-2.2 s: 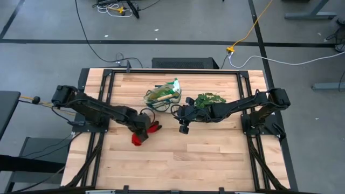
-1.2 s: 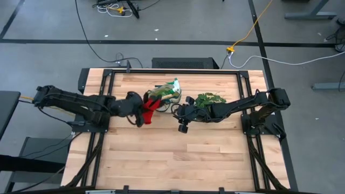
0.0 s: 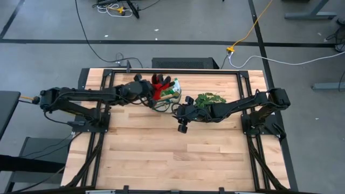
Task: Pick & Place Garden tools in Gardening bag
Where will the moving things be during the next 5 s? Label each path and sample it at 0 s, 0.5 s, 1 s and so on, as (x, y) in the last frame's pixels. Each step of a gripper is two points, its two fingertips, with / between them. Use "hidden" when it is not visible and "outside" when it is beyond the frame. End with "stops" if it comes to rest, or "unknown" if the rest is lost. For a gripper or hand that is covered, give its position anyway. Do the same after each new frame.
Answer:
red and black gloves: (161, 88) (161, 91) (161, 94) (161, 97) (161, 97) (160, 97) (160, 97) (159, 98) stops
robot's left gripper: (157, 85)/(158, 87) (158, 86)/(159, 87) (158, 90)/(158, 92) (156, 97)/(157, 99) (156, 97)/(157, 99) (156, 98)/(158, 101) (157, 97)/(159, 100) (155, 99)/(156, 102) (155, 99)/(156, 103) (152, 98)/(154, 106) (153, 94)/(156, 103)

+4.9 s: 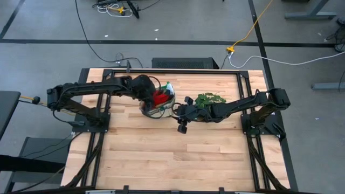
robot's left gripper: (153, 95)/(156, 103) (146, 98)/(147, 107) (138, 106)/(137, 116) (138, 109)/(137, 118) (140, 112)/(139, 121) (140, 113)/(139, 122) (139, 113)/(139, 122) (139, 113)/(139, 122) (137, 110)/(136, 119) stops
robot's right gripper: (172, 117)/(173, 111) (175, 108)/(177, 103) (191, 108)/(192, 103) (202, 109)/(203, 104) (204, 113)/(205, 108) (205, 115)/(206, 110) (205, 115)/(206, 110) (206, 113)/(207, 108) (216, 105)/(216, 100) (232, 96)/(231, 91) (235, 93)/(234, 89)

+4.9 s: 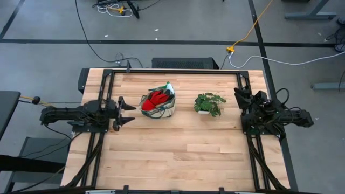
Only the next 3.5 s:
robot's left gripper: (136, 109)/(135, 118) (136, 107)/(135, 116) (135, 102)/(136, 111) (136, 104)/(136, 113) stops

